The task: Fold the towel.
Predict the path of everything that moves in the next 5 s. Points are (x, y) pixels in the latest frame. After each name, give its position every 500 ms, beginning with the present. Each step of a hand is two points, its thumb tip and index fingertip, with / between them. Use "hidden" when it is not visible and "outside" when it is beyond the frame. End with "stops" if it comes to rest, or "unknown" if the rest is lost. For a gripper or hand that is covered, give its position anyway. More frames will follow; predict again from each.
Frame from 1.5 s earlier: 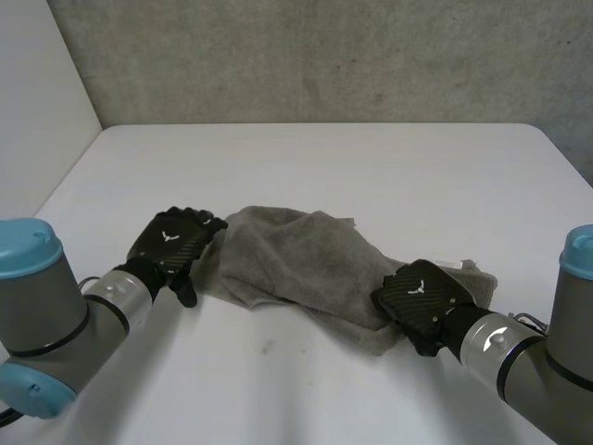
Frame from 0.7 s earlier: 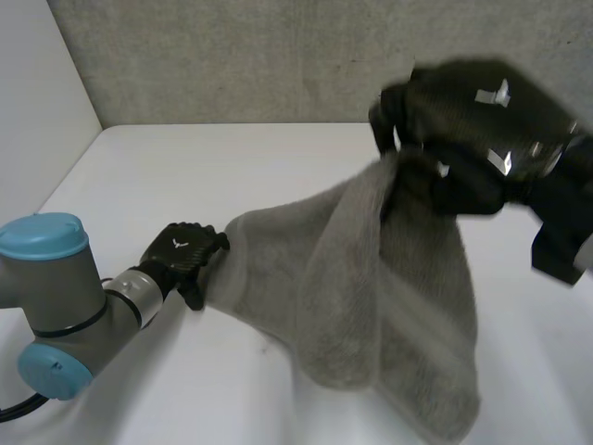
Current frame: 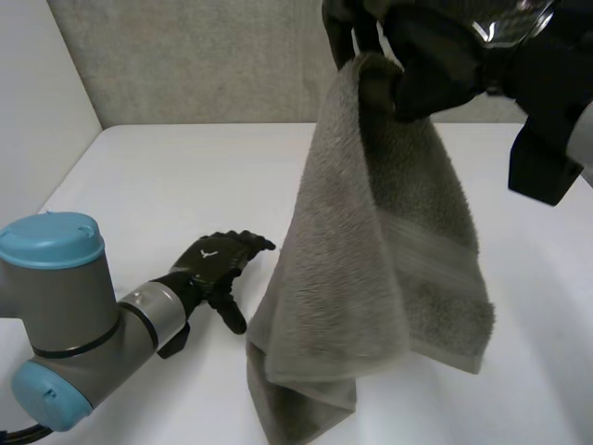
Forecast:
grey towel: (366, 255) (346, 266) (326, 277) (306, 295) (283, 345) (283, 345) (281, 267) (279, 189) (287, 207) (298, 274) (298, 273)
left robot hand: (240, 330)/(273, 247) (230, 317)/(256, 253) (219, 305)/(239, 259) (208, 326)/(223, 299) (206, 431)/(230, 391) (198, 309)/(229, 243) (185, 250)/(206, 206) (172, 192)/(183, 169) (162, 232)/(170, 216) (154, 317)/(164, 296) (148, 305)/(159, 282)
right robot hand: (398, 107)/(352, 67) (392, 162)/(353, 128) (386, 218)/(354, 189) (394, 288)/(364, 263) (459, 396)/(395, 349) (410, 288)/(375, 227) (399, 239)/(370, 192) (389, 189)/(365, 158) (392, 201)/(365, 167) (394, 245)/(361, 203) (373, 233)/(347, 208)

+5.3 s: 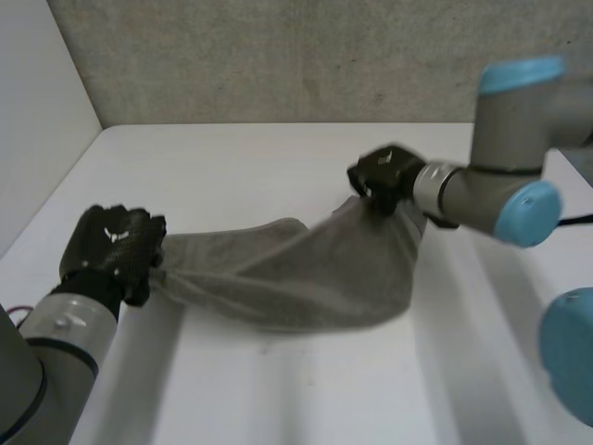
grey towel: (301, 267) (278, 243) (310, 258) (297, 238) (289, 237) (284, 248) (285, 254) (288, 258) (292, 261) (295, 260) (293, 256)
left robot hand: (146, 289)/(158, 265) (96, 197)/(117, 169) (163, 215)/(173, 196) (154, 235)/(161, 213) (143, 261)/(154, 227) (130, 290)/(151, 237) (124, 294)/(146, 242) (122, 281)/(140, 243) (120, 267)/(134, 245) (120, 237)/(133, 219) (123, 240)/(136, 222)
right robot hand: (378, 208)/(359, 193) (466, 243)/(437, 218) (435, 206)/(411, 185) (402, 275)/(374, 251) (391, 311)/(359, 284) (395, 326)/(361, 294) (412, 336)/(379, 303) (438, 342)/(409, 309) (464, 348)/(439, 316) (458, 361)/(438, 324) (462, 340)/(448, 314)

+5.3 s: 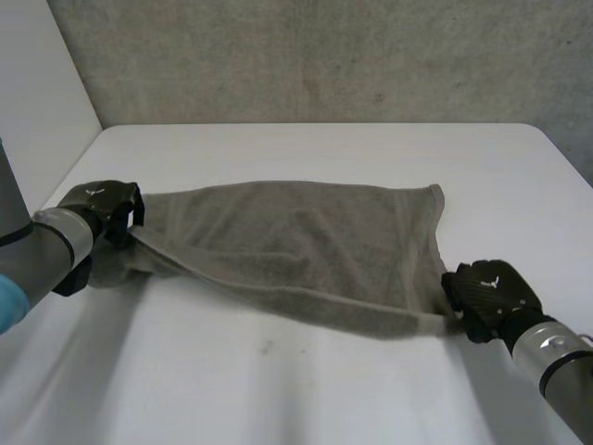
grey towel: (292, 254) (295, 260) (293, 258) (285, 244) (306, 243) (293, 119) (286, 44) (301, 164) (318, 254) (324, 267) (316, 249)
left robot hand: (125, 242)/(138, 224) (127, 248)/(140, 230) (127, 248)/(141, 231) (128, 250)/(141, 233) (91, 243)/(111, 219) outside outside outside (143, 278)/(158, 258) (170, 245)/(185, 226) (170, 215)/(186, 181)
right robot hand: (465, 327)/(453, 308) (466, 365)/(446, 328) (463, 339)/(449, 313) (489, 275)/(477, 254) (591, 184)/(576, 163) outside outside outside (533, 255)/(510, 235) (490, 231)/(470, 212) (475, 198)/(458, 165)

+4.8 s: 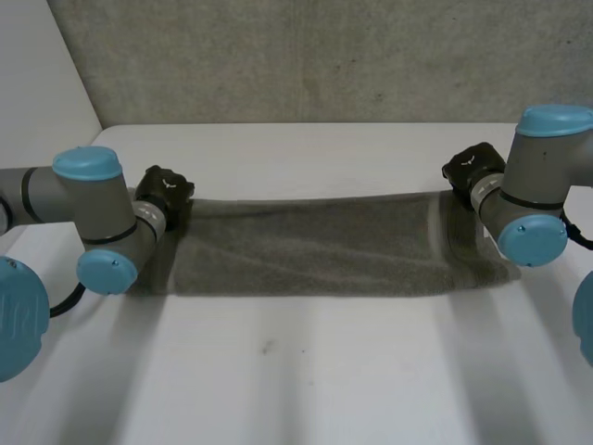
grey towel: (317, 248) (316, 252) (315, 254) (314, 254) (314, 259) (315, 270) (316, 281) (317, 286) (317, 286) (319, 281) (320, 279)
left robot hand: (176, 219)/(188, 200) (161, 210)/(183, 152) (155, 245)/(174, 162) (159, 274)/(173, 186) (163, 279)/(176, 190) (162, 279)/(175, 190) (160, 279)/(174, 190) (187, 320)/(215, 230) (220, 349)/(251, 286) (238, 321)/(262, 275) (243, 314)/(265, 269)
right robot hand: (465, 202)/(450, 183) (490, 192)/(470, 138) (504, 257)/(477, 187) (503, 292)/(480, 244) (477, 282)/(459, 253) (425, 287)/(398, 246) (373, 293)/(337, 239) (407, 325)/(366, 258) (442, 344)/(399, 270) (442, 340)/(399, 267) (443, 338)/(400, 265)

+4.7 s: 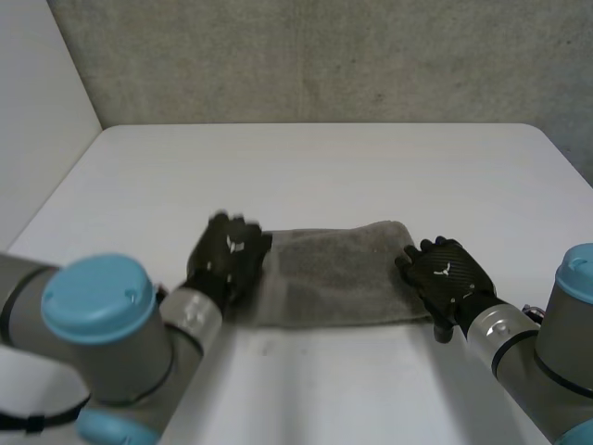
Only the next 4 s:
grey towel: (321, 277) (319, 280) (318, 283) (318, 284) (324, 275) (324, 275) (325, 276) (324, 278) (298, 283)
left robot hand: (244, 301)/(266, 255) (243, 323)/(265, 278) (242, 344)/(264, 301) (244, 345)/(266, 303) (260, 261)/(280, 218) (246, 324)/(269, 274) (229, 319)/(251, 238) (185, 282)/(203, 190) (172, 273)/(184, 177)
right robot hand: (443, 338)/(400, 265) (443, 338)/(401, 264) (443, 337)/(401, 264) (443, 336)/(401, 263) (444, 336)/(402, 261) (443, 331)/(400, 257) (437, 328)/(405, 274) (410, 304)/(389, 271) (269, 301)/(238, 273)

